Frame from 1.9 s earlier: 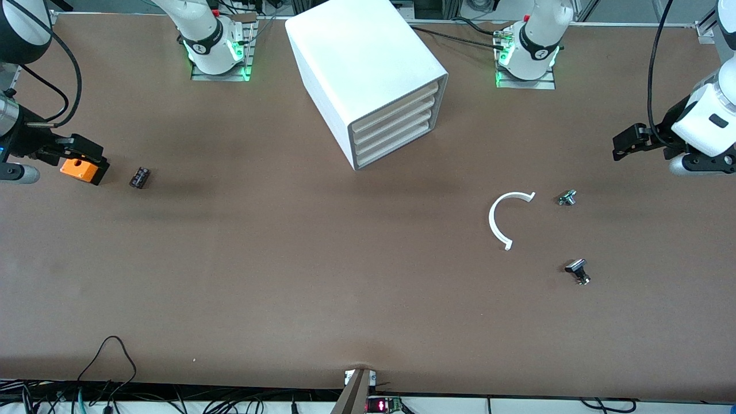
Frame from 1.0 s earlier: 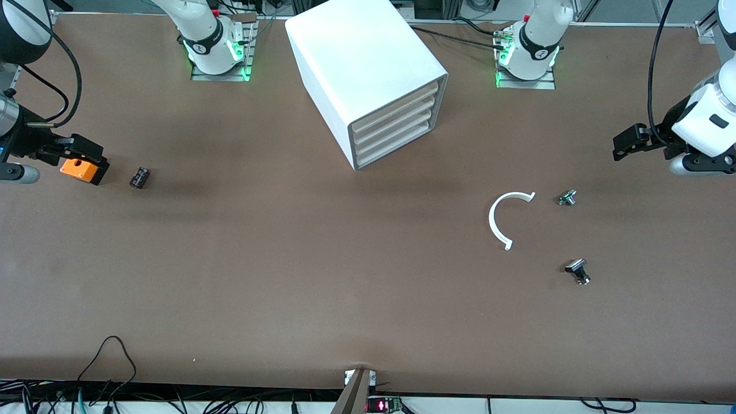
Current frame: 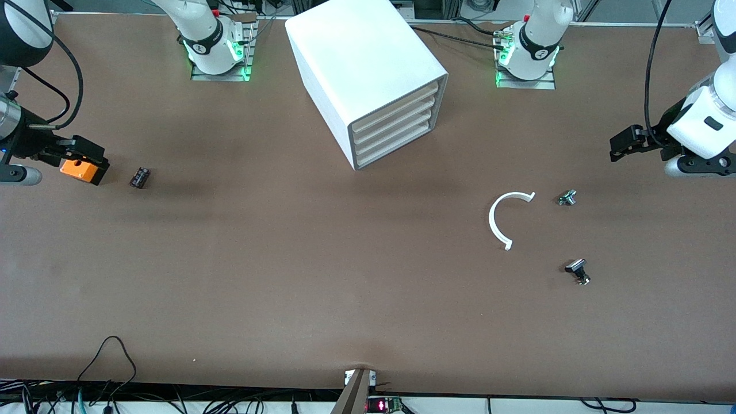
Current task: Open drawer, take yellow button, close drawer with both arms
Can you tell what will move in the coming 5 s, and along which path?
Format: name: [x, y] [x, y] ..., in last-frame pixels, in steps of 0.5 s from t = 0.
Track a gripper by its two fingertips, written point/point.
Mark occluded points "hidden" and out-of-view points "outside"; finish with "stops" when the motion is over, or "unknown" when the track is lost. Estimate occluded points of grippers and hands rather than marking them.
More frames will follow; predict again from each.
white drawer: [377, 82] [377, 82] [377, 82] [377, 82] [377, 82] [377, 82] [377, 82] [378, 82] [384, 90] [404, 116] [419, 136]
robot's left gripper: [613, 157]/[660, 157] [590, 153]/[638, 156] [564, 151]/[608, 157] [491, 146]/[522, 158] [446, 126]/[464, 138] [427, 108]/[440, 122] [409, 100]/[419, 112] [406, 94]/[411, 99] [415, 106]/[417, 109] [449, 150]/[451, 153] [472, 166]/[481, 177]
robot's right gripper: [60, 162]/[103, 165] [70, 168]/[112, 168] [75, 174]/[117, 166] [76, 178]/[117, 165] [76, 192]/[113, 165] [77, 203]/[103, 164] [139, 228]/[148, 187] [182, 235]/[183, 195] [205, 236]/[203, 197] [248, 240]/[246, 202] [298, 227]/[292, 192]

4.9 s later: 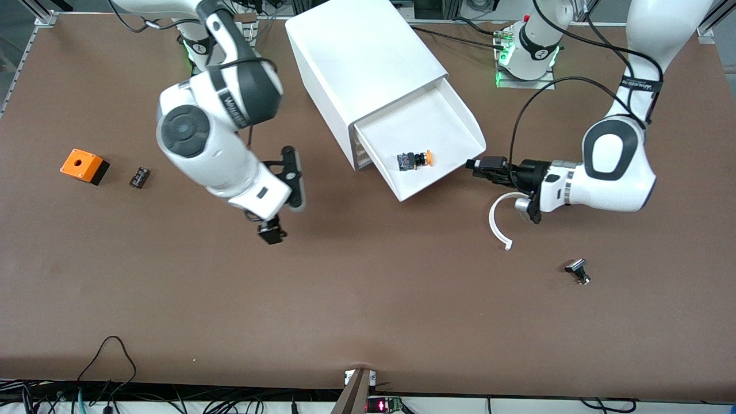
yellow button with black body: [415, 160] [415, 160] [415, 160] [415, 160] [415, 160] [415, 160] [416, 159] [416, 156] [417, 153] [418, 149] [418, 143]
robot's left gripper: [466, 164]/[472, 171] [514, 184]/[535, 204] [602, 168]/[635, 189] [626, 145]/[672, 158] [618, 146]/[664, 153] [613, 147]/[660, 154] [610, 147]/[657, 154] [603, 146]/[651, 154] [605, 147]/[652, 153] stops
robot's right gripper: [280, 235]/[276, 199] [338, 198]/[330, 163] [381, 178]/[376, 144] [390, 177]/[385, 143] [400, 166]/[393, 134] [401, 167]/[395, 135] [408, 170]/[401, 139] [407, 167]/[403, 145] [409, 162]/[406, 149] [409, 161]/[406, 147] [406, 154]/[405, 139]

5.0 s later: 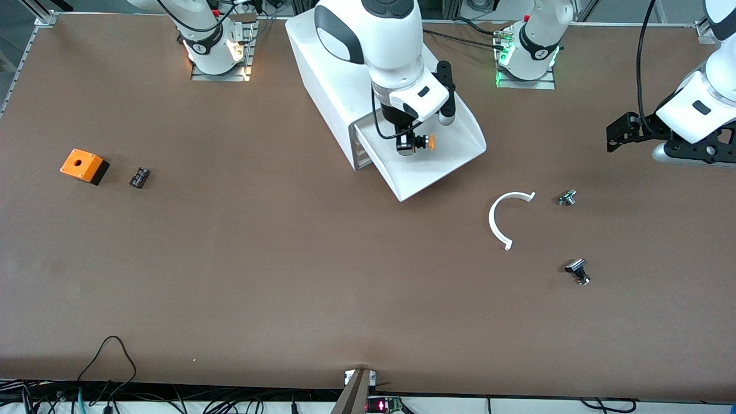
white drawer: [419, 136] [419, 136] [419, 136] [419, 136] [419, 136] [413, 130] [397, 108] [387, 95] [382, 88] [378, 83] [377, 82]
yellow button with black body: [417, 143] [382, 173] [362, 184] [333, 191] [305, 195] [291, 199] [251, 211] [216, 211] [191, 202] [175, 197] [176, 198]
robot's left gripper: [610, 148]/[658, 152] [610, 149]/[657, 154] [590, 165]/[633, 171] [539, 178]/[577, 176] [468, 185]/[500, 176] [445, 186]/[475, 175] [415, 159]/[443, 149] [394, 130]/[423, 120] [395, 127]/[424, 118] [443, 174]/[469, 160] [528, 169]/[564, 159]
robot's right gripper: [405, 154]/[405, 140] [362, 186]/[367, 170] [349, 189]/[357, 174] [317, 194]/[327, 180] [284, 197]/[295, 184] [279, 193]/[292, 183] [240, 203]/[256, 198] [202, 204]/[217, 201] [176, 191]/[189, 188] [161, 191]/[178, 185] [155, 195]/[185, 186]

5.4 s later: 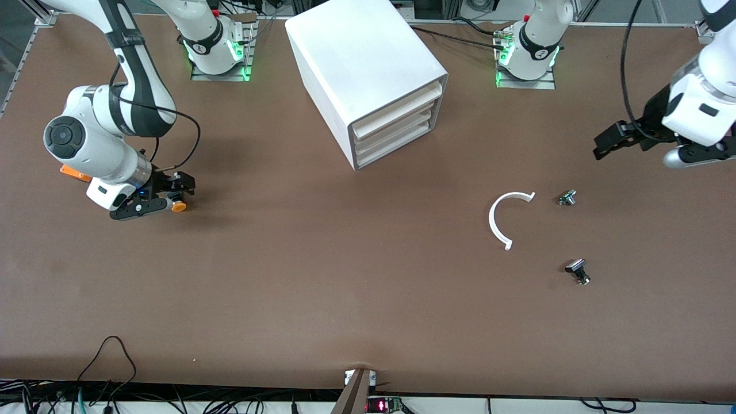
robot's left gripper: [597, 155]/[639, 148] [601, 165]/[644, 157] [603, 167]/[647, 162] [606, 164]/[652, 165] [616, 172]/[663, 173] stops
robot's right gripper: [158, 199]/[190, 192] [159, 193]/[195, 188] [97, 182]/[139, 181] [42, 150]/[89, 154] [39, 144]/[86, 148] [42, 149]/[89, 153] [46, 150]/[92, 152] stops

